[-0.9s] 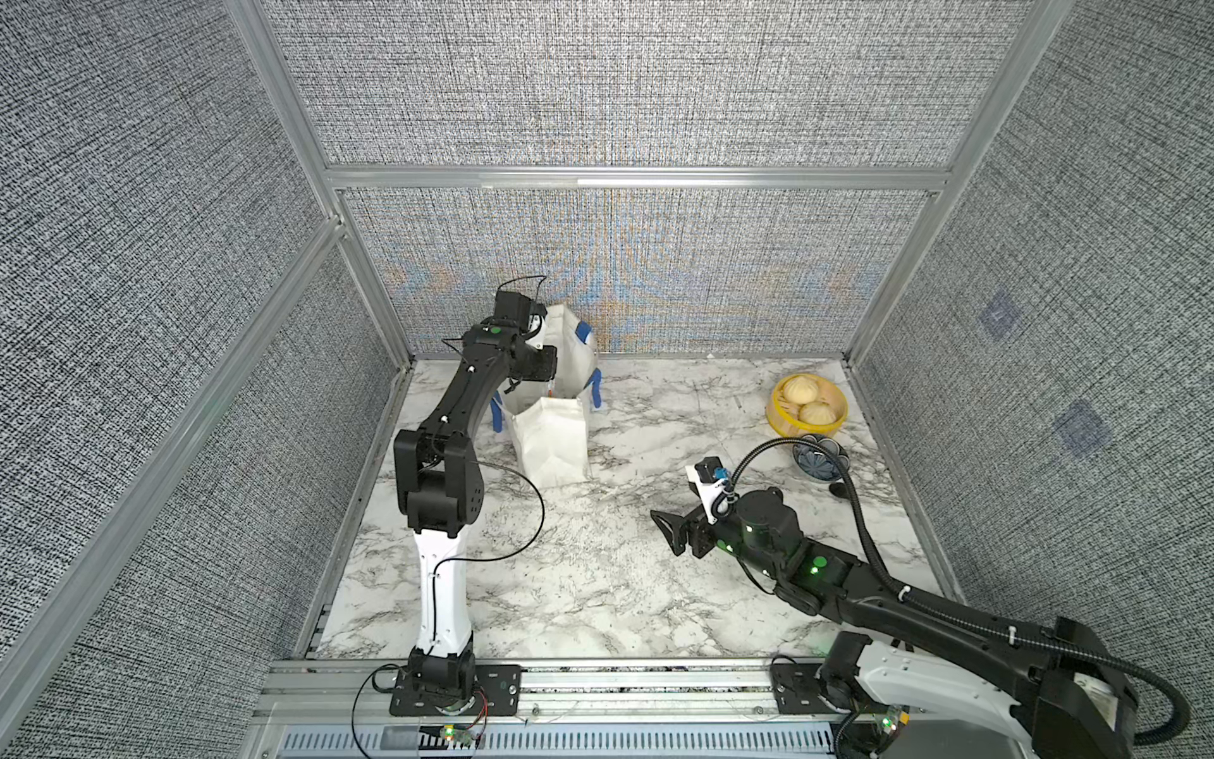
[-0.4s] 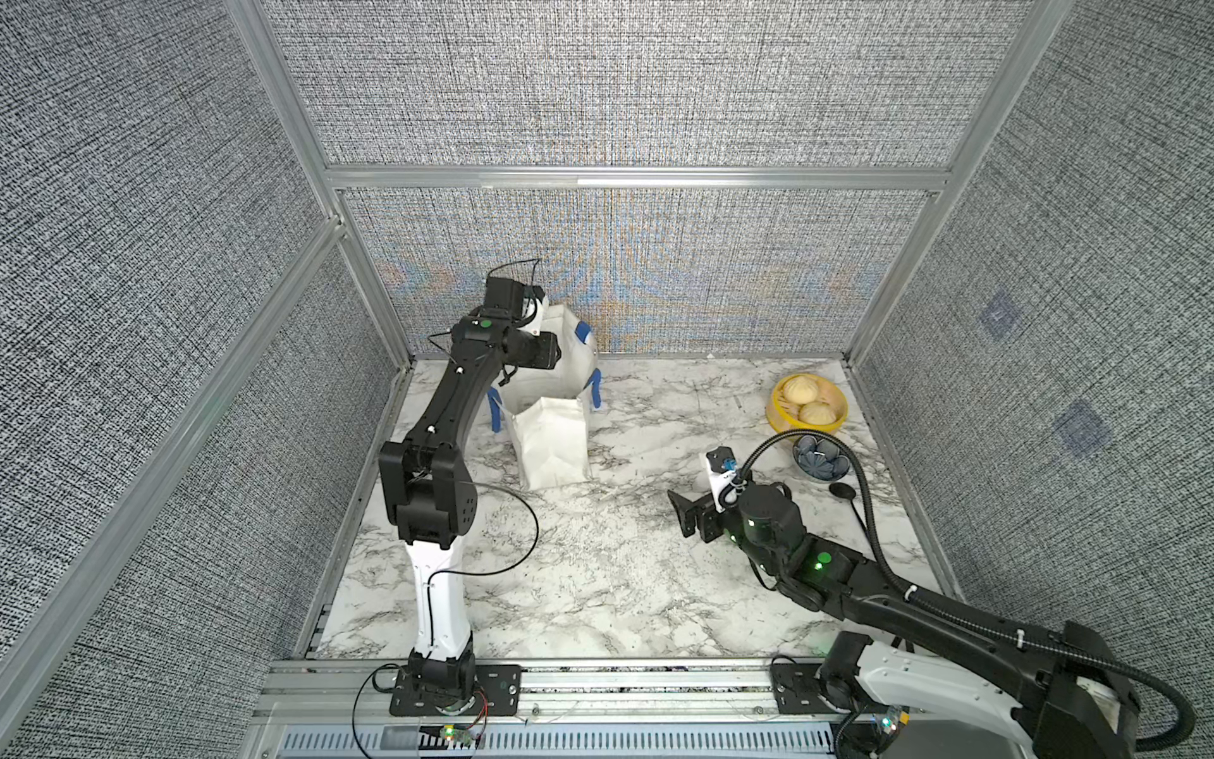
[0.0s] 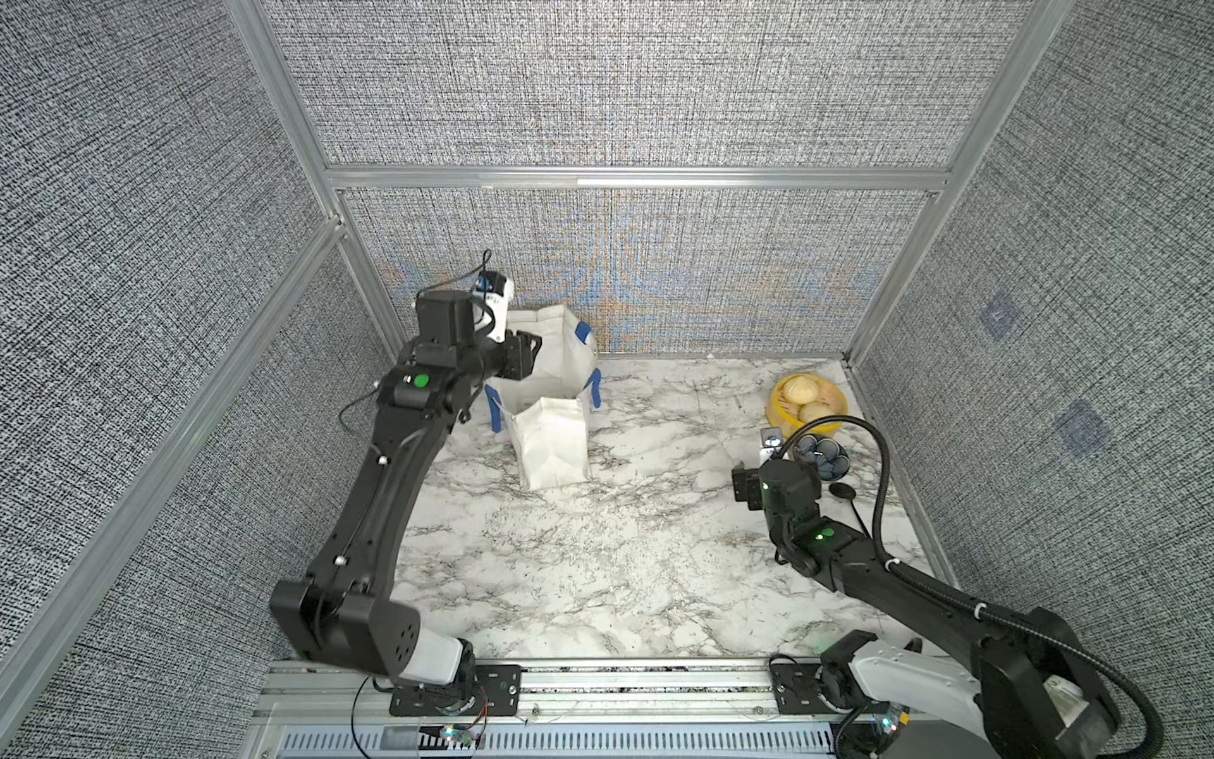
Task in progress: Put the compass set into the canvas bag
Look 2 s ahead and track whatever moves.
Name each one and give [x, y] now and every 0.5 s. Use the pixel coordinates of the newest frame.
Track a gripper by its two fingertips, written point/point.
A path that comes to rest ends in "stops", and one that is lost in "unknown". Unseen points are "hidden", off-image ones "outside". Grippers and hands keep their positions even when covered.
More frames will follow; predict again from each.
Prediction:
robot's left gripper: [512, 338]/[538, 342] [461, 458]/[489, 455] [458, 469]/[488, 469] [443, 464]/[477, 459] [443, 458]/[489, 453]
robot's right gripper: [743, 463]/[796, 458] [782, 464]/[832, 464] [759, 469]/[804, 466] [763, 460]/[808, 459] [761, 457]/[806, 456]

